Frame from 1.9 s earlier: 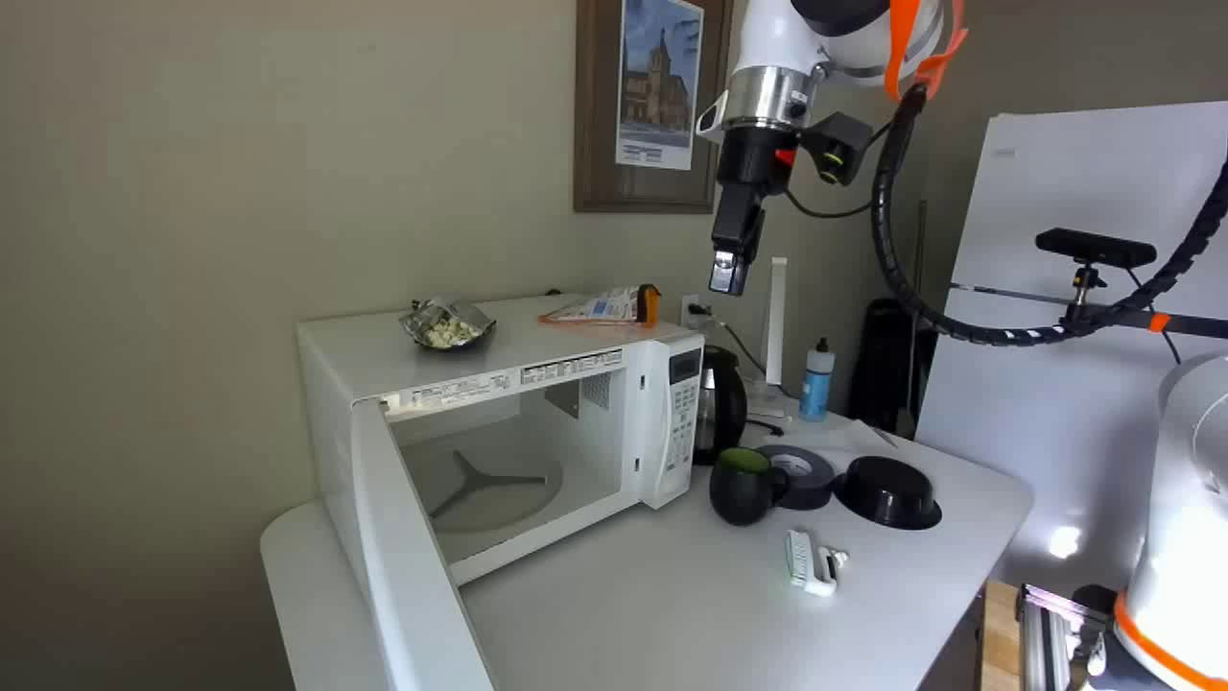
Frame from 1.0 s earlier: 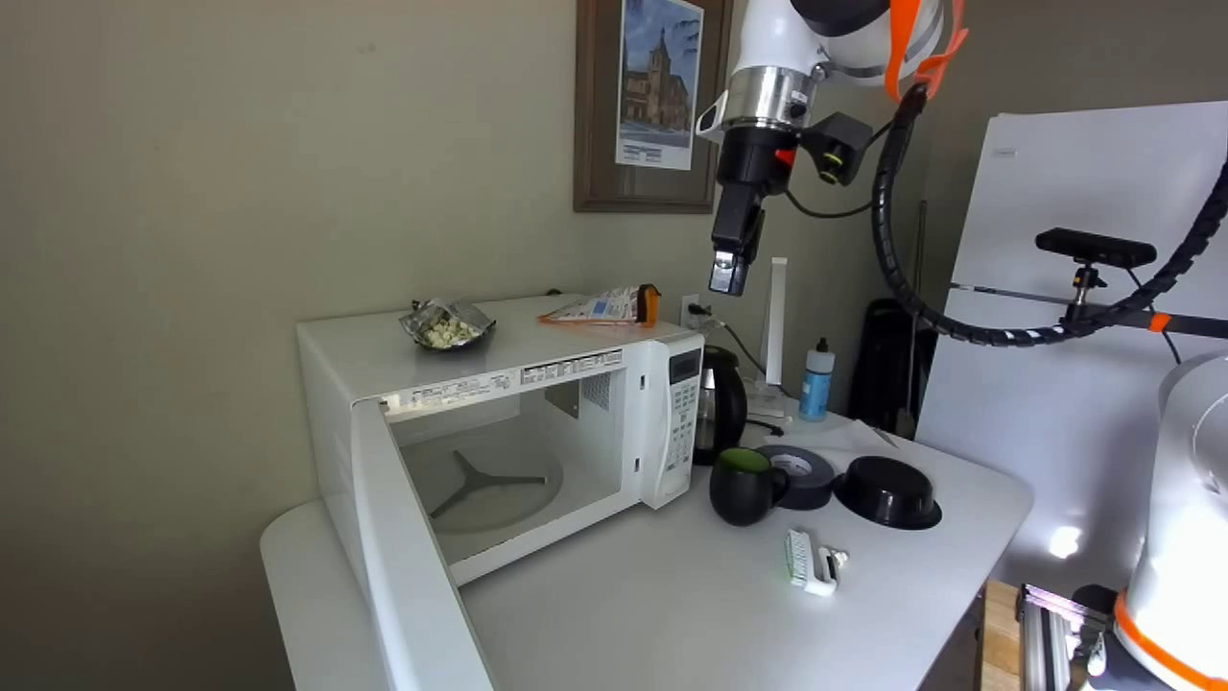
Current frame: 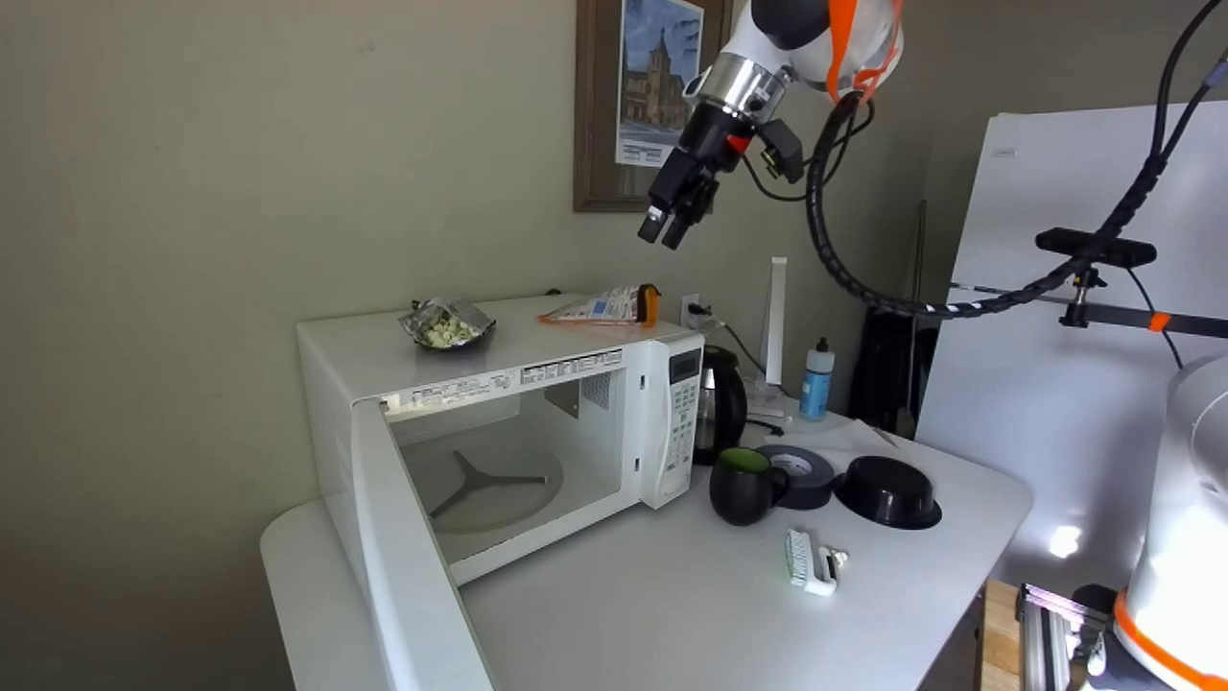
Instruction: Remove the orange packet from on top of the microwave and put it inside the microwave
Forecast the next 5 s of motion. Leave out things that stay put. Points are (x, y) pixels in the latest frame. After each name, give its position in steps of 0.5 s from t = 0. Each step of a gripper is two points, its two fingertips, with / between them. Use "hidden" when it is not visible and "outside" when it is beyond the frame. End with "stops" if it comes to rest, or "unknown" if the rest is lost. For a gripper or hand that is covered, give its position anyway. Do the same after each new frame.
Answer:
orange and white packet: (604, 307) (604, 307) (604, 307) (604, 307) (601, 307) (591, 304) (599, 286) (625, 282) (666, 314) (651, 369) (649, 397)
gripper: (668, 248)/(648, 243) (685, 249)/(651, 242) (698, 275)/(658, 266) (675, 286)/(638, 274) (651, 297)/(624, 287) (634, 295)/(632, 294) (622, 277)/(621, 276) (674, 237)/(673, 237) (716, 271)/(715, 270) (701, 333)/(700, 332) (706, 374)/(705, 374)

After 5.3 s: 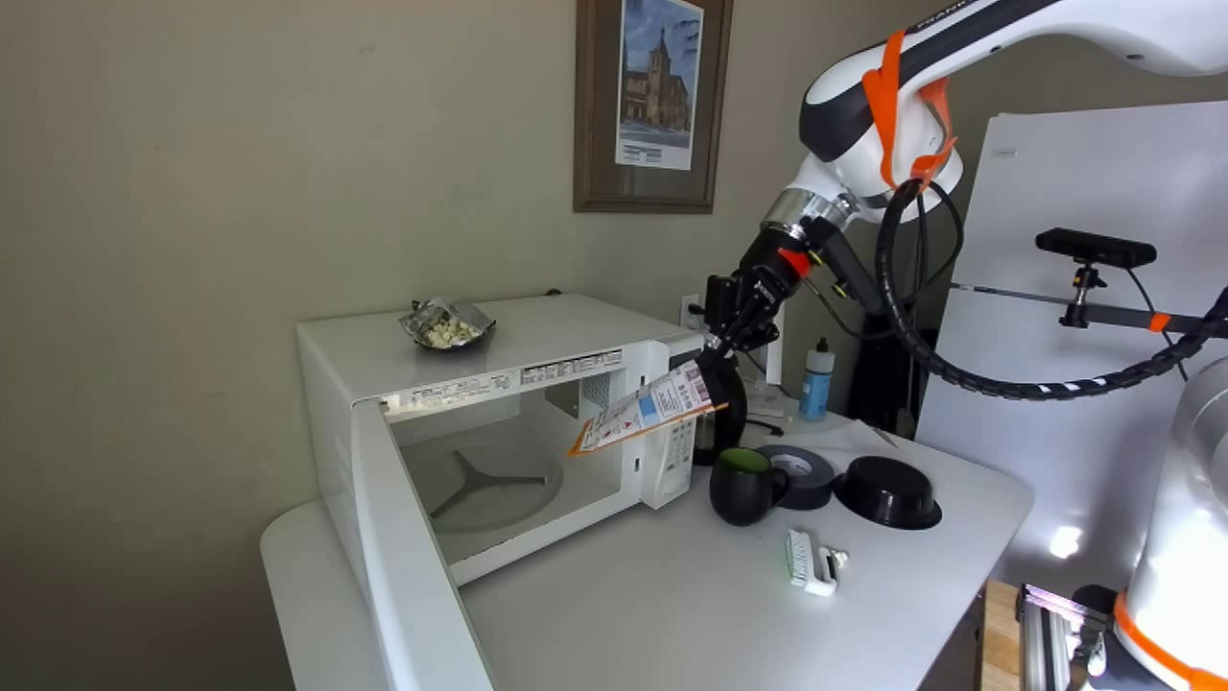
orange and white packet: (652, 407) (645, 421) (631, 484) (594, 507) (560, 487) (532, 471) (511, 452) (495, 458) (501, 503) stops
gripper: (706, 372)/(705, 371) (696, 388)/(695, 387) (682, 455)/(681, 455) (650, 485)/(649, 484) (619, 475)/(618, 475) (590, 460)/(589, 459) (566, 444)/(565, 443) (543, 441)/(542, 441) (552, 449)/(532, 435) (592, 468)/(556, 447) (665, 491)/(630, 476)

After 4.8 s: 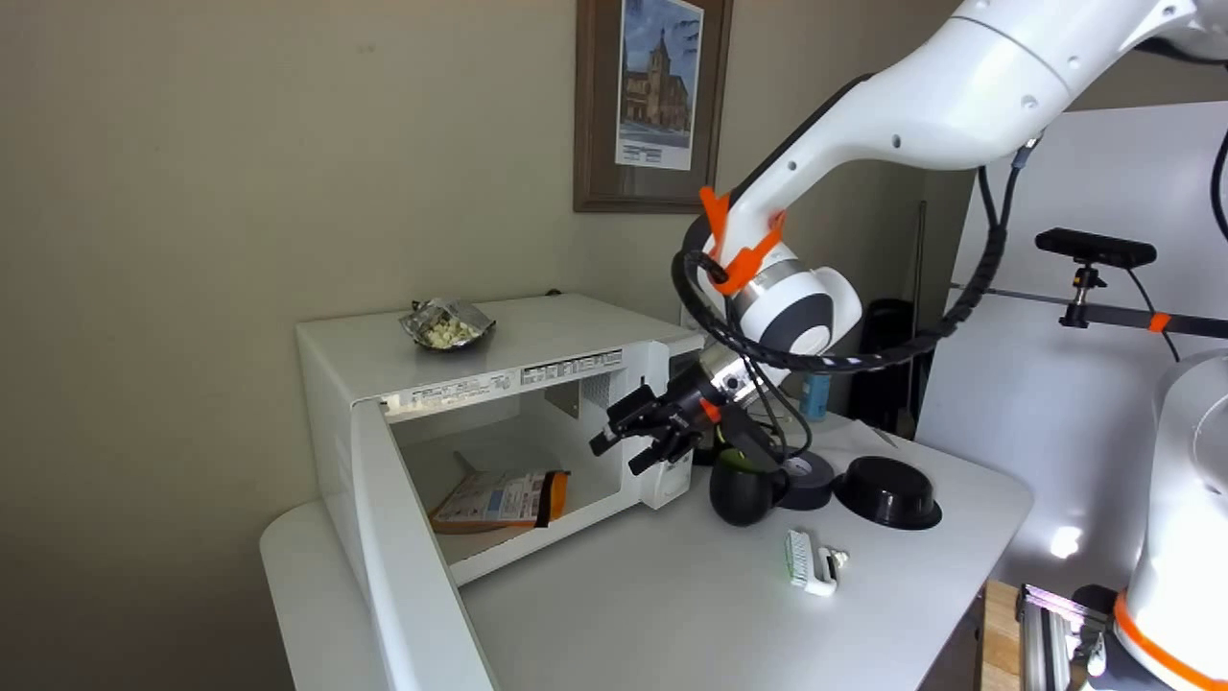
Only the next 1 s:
gripper: (630, 472)/(594, 454) (709, 521)/(670, 517) (753, 543)/(712, 553)

